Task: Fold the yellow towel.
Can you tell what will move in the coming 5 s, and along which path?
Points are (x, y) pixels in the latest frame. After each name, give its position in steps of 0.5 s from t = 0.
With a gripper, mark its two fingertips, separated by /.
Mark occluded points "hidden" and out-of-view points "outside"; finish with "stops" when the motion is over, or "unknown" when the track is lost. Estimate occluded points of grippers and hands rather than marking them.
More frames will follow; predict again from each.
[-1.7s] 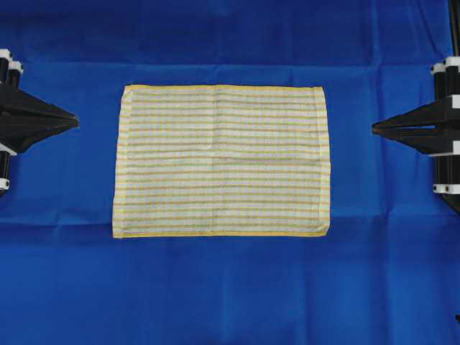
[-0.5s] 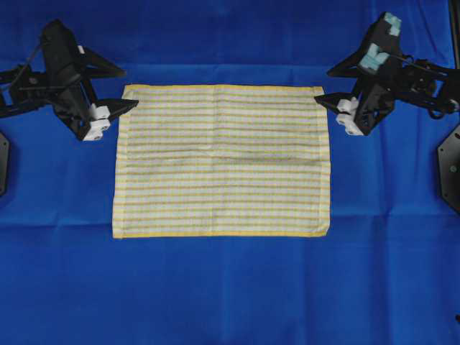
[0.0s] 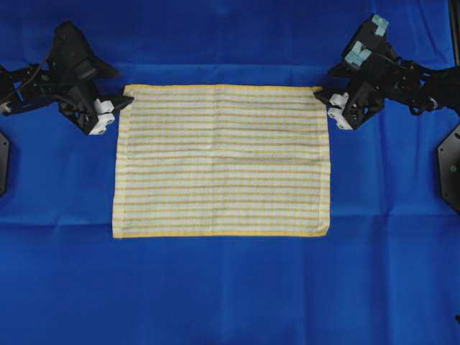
yellow striped towel: (221, 161) (222, 158) (223, 154) (224, 154) (223, 168) (222, 186) (221, 190) stops
robot's left gripper: (121, 75)/(137, 103) (131, 89)/(133, 93) (132, 82)/(134, 85) (131, 80)/(133, 84) (129, 126)/(131, 130) (113, 179)/(113, 184) (114, 197)/(113, 201) (119, 200)/(118, 205) (124, 171)/(120, 210) (134, 132)/(141, 166) (135, 141)/(142, 172)
robot's right gripper: (316, 98)/(336, 76) (320, 92)/(326, 84) (319, 82)/(324, 77) (322, 85)/(327, 80) (325, 123)/(328, 117) (329, 176)/(331, 169) (332, 192)/(333, 185) (329, 215)/(332, 191) (323, 209)/(329, 174) (318, 163)/(331, 132) (316, 168)/(329, 138)

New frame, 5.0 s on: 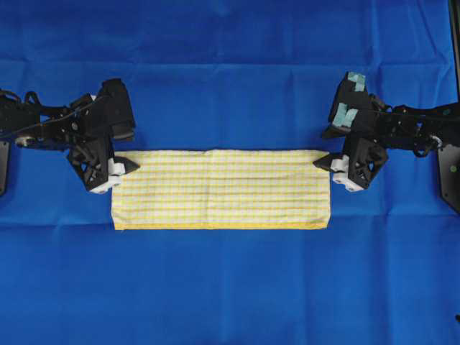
yellow striped towel: (221, 190) (221, 188) (222, 179) (227, 159) (232, 140) (246, 129) (266, 125) (286, 121) (279, 121) (267, 122) (250, 131)
robot's left gripper: (135, 140)/(142, 172) (135, 159)/(136, 163) (137, 152)/(138, 155) (131, 132)/(132, 136) (143, 154)/(144, 158) (184, 196)/(184, 201) (272, 217)/(272, 222) (302, 223)/(302, 228) (302, 223)/(302, 228) (276, 222)/(276, 227) (233, 227)/(233, 231)
robot's right gripper: (316, 168)/(330, 138) (323, 157)/(325, 152) (322, 154)/(324, 149) (340, 146)/(341, 140) (330, 103)/(332, 98) (311, 37)/(315, 33) (294, 4)/(298, 0) (292, 1)/outside (292, 2)/outside (269, 7)/(273, 3) (227, 25)/(231, 20)

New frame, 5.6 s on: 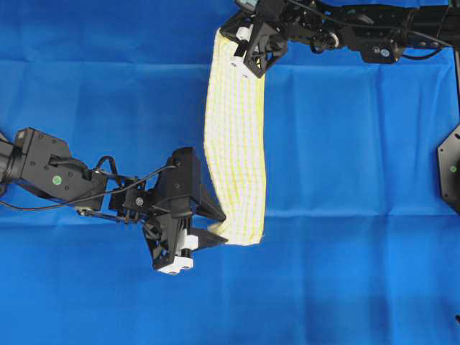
yellow striped towel: (236, 139) (227, 143) (225, 144) (225, 144) (225, 144) (225, 144) (225, 144) (225, 144) (225, 143) (226, 140) (226, 147)
robot's left gripper: (231, 221)/(231, 245) (222, 218)/(222, 246) (198, 180)/(198, 208) (172, 110)/(177, 144) (173, 72)/(186, 109) (188, 42)/(207, 72) (187, 35)/(208, 61) (194, 37)/(205, 51) (201, 47)/(203, 50) (202, 34)/(204, 37) (198, 66)/(200, 70)
robot's right gripper: (222, 34)/(225, 29) (213, 49)/(234, 19) (234, 42)/(253, 11) (283, 86)/(299, 52) (277, 70)/(299, 37) (255, 54)/(281, 29) (253, 57)/(280, 37) (253, 58)/(278, 44) (259, 56)/(265, 53) (258, 44)/(264, 40) (257, 63)/(263, 59)

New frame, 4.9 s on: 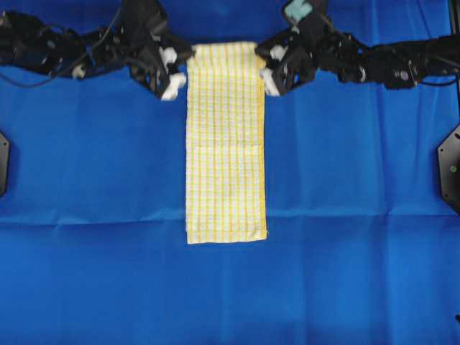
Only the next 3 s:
yellow striped towel: (226, 143) (226, 165) (226, 186) (224, 191) stops
robot's left gripper: (197, 51)/(200, 55) (198, 133)/(199, 137) (198, 202)/(198, 206) (193, 226)/(192, 231) (194, 224)/(194, 229) (190, 210)/(190, 243) (155, 197)/(148, 233)
robot's right gripper: (258, 53)/(263, 49) (263, 116)/(267, 111) (262, 175)/(265, 168) (259, 201)/(262, 194) (258, 209)/(261, 202) (256, 226)/(267, 190) (294, 213)/(296, 172)

